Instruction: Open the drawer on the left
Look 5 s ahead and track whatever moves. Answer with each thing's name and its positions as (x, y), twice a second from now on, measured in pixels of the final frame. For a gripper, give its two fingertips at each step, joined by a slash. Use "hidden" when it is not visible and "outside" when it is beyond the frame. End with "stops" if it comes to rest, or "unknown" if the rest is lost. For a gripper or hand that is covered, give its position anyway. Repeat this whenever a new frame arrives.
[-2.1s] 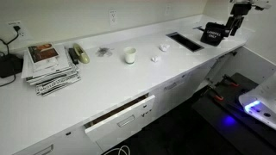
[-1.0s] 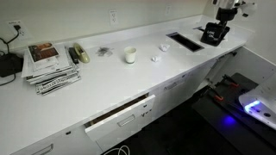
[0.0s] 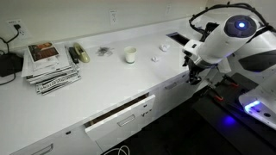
gripper: (184, 67)/(187, 82) (179, 67)/(183, 83) (154, 86)/(161, 103) (138, 114)/(147, 131) (129, 117)/(136, 132) (128, 117)/(135, 131) (136, 122)/(143, 133) (138, 120)/(144, 127) (133, 116)/(137, 123) stops

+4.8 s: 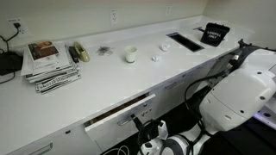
white-fronted wooden drawer: (121, 117) (121, 117) (121, 117) (122, 119) (126, 124) (130, 128) (132, 130) stops
gripper: (132, 116)/(137, 123) (131, 116)/(135, 120) (130, 118)/(131, 119) (132, 120)/(132, 121) (139, 132)/(139, 133) (148, 148)/(148, 148) outside outside outside outside outside

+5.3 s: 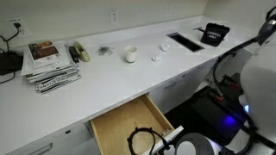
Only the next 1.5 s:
gripper: outside (137, 145)/outside (165, 117)/(167, 148) (189, 103)/(194, 131)

